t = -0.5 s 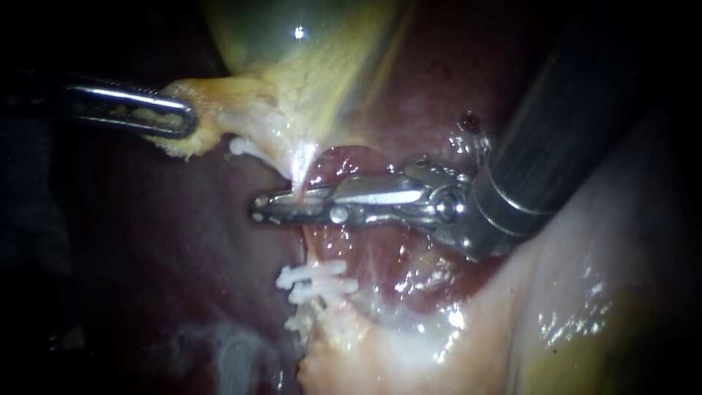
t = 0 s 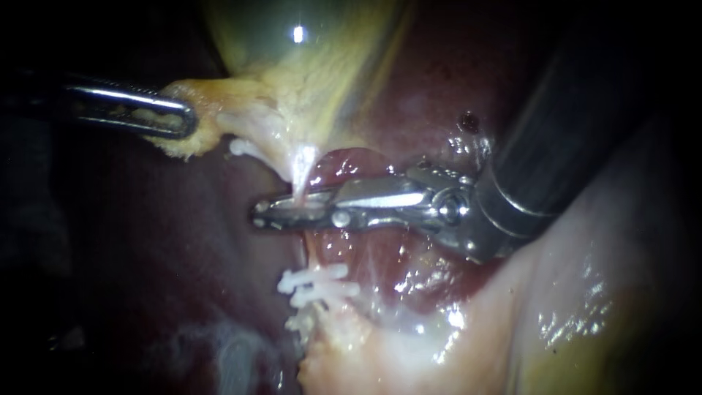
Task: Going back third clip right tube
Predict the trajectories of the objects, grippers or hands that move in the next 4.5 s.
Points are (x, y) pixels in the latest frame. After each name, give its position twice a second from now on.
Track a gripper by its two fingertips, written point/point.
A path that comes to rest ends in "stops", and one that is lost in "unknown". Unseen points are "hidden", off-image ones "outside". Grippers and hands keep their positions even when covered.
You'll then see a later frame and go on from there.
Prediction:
white surgical clip: (304, 214) (312, 205) (320, 196) (329, 189) (342, 192) (324, 194) stops
thin pink tissue tube: (309, 233) (319, 229) (329, 226) (338, 222) (344, 219) (336, 223) stops
right gripper: (257, 206)/(254, 223) (275, 194)/(271, 226) (293, 182)/(287, 229) (312, 173)/(306, 233) (336, 174)/(332, 238) (303, 177)/(295, 236) (279, 177)/(268, 234) (339, 173)/(335, 232) (389, 187)/(389, 252) (414, 185)/(418, 252)

